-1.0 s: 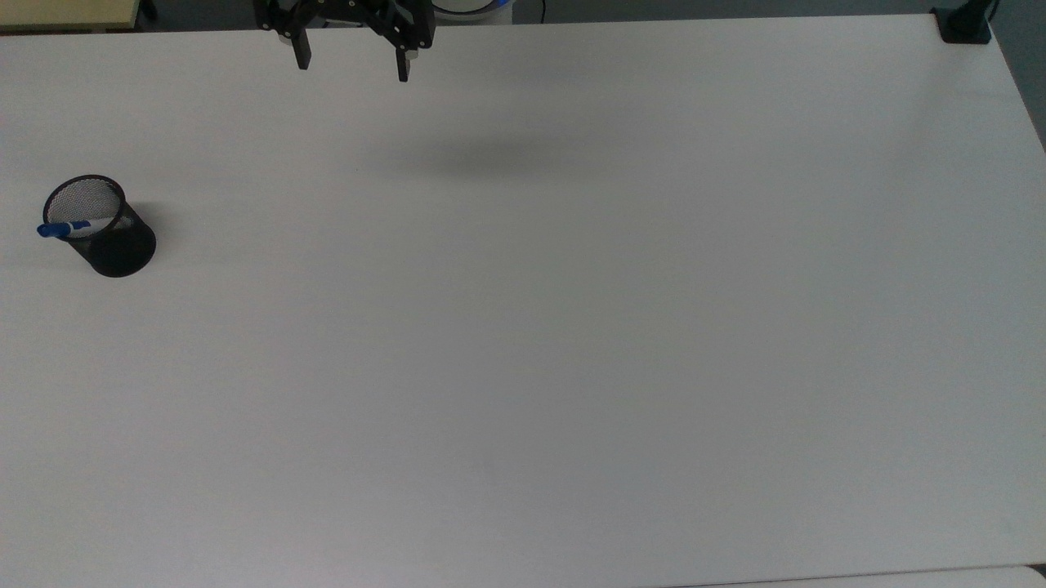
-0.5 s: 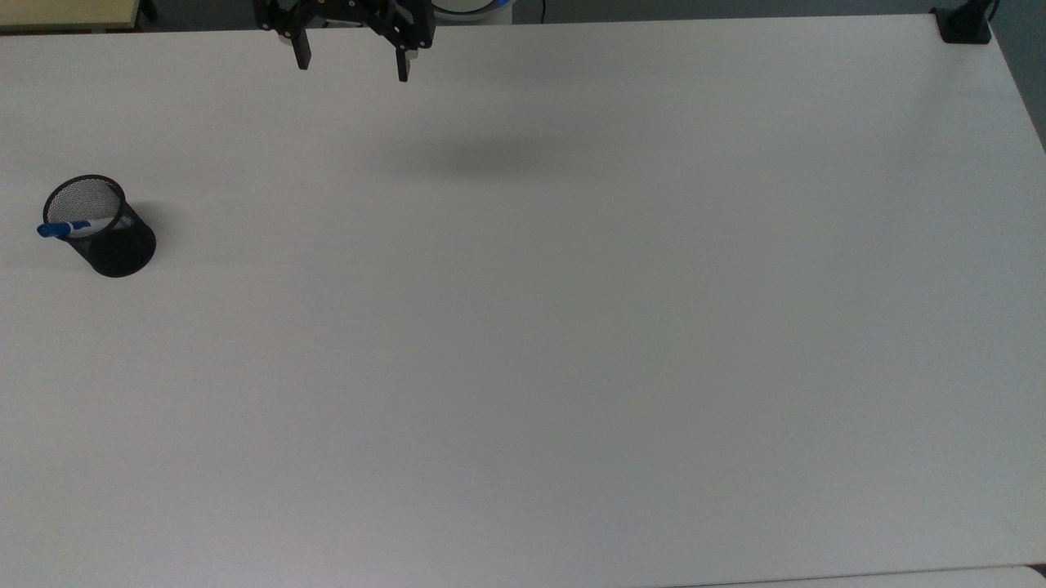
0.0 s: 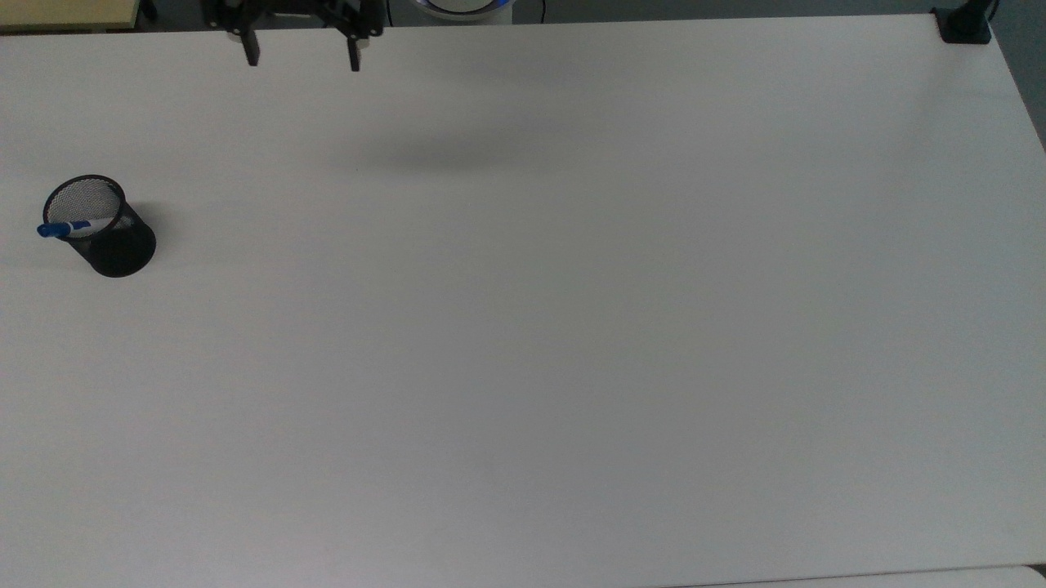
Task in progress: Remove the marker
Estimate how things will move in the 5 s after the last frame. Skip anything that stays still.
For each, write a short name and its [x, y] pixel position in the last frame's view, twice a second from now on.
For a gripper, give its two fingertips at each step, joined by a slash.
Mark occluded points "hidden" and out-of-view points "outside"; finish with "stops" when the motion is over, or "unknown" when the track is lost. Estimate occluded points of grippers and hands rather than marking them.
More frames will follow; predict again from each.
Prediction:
blue and white marker: [83, 225] [83, 225] [83, 225] [84, 226] [87, 227] [79, 225] [66, 182] [177, 145] [353, 154] hidden hidden
gripper: [264, 63]/[355, 68] [67, 50]/[163, 70] [24, 165]/[103, 194] [31, 210]/[93, 242] [49, 245]/[78, 261] [44, 248]/[56, 256] outside [138, 131]/[154, 136] [383, 215]/[397, 215] [436, 254]/[450, 254] [440, 265]/[457, 266]

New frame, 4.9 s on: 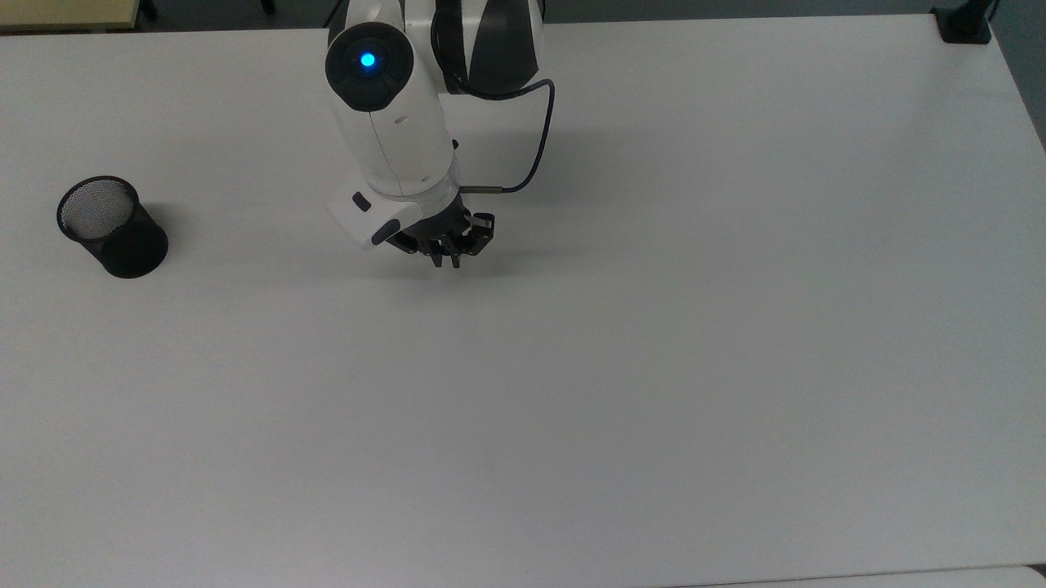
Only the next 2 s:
gripper: [441, 265]/[456, 265] [421, 262]/[474, 265] [400, 235]/[475, 241] [327, 42]/[413, 57] [300, 27]/[389, 44]

